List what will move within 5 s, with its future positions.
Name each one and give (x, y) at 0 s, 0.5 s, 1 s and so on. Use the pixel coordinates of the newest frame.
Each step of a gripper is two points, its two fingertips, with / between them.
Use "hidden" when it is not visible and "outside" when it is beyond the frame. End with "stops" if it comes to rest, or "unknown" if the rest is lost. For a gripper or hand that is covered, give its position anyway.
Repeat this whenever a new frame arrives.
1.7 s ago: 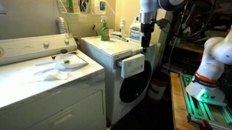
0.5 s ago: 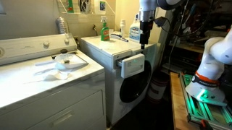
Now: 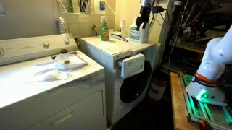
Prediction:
gripper: (143, 29)/(138, 31) (144, 17)/(138, 17) (144, 17)/(137, 18) (143, 16)/(137, 15) (143, 15)/(136, 15) (142, 17)/(135, 17) (140, 17)/(134, 17) (138, 18)/(133, 18) (138, 18)/(133, 18) (138, 18)/(134, 18) (138, 15)/(133, 15)

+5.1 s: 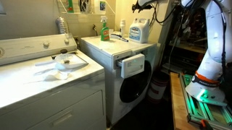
gripper: (138, 12)/(133, 12) (141, 2)/(136, 2) (139, 8)/(132, 8) (139, 14)/(132, 14) (139, 17)/(132, 17) (140, 17)/(133, 18) (140, 19)/(133, 19) (139, 20)/(133, 20) stops

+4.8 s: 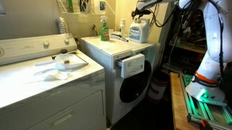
gripper: (138, 19)/(133, 19) (137, 18)/(133, 18) (137, 10)/(132, 10) outside (137, 5)/(130, 5) (136, 14)/(130, 14) (138, 18)/(131, 18) (138, 19)/(131, 20) (136, 20)/(131, 20) stops

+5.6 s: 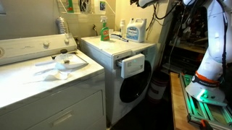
gripper: (136, 4)/(131, 4) (130, 1)/(126, 1) (125, 13)/(120, 13) (122, 24)/(118, 25) (122, 32)/(117, 32) (121, 35)/(116, 35) (120, 36)/(114, 36) (121, 32)/(114, 33) (128, 22)/(122, 24) (141, 16)/(135, 18) (151, 14)/(146, 15)

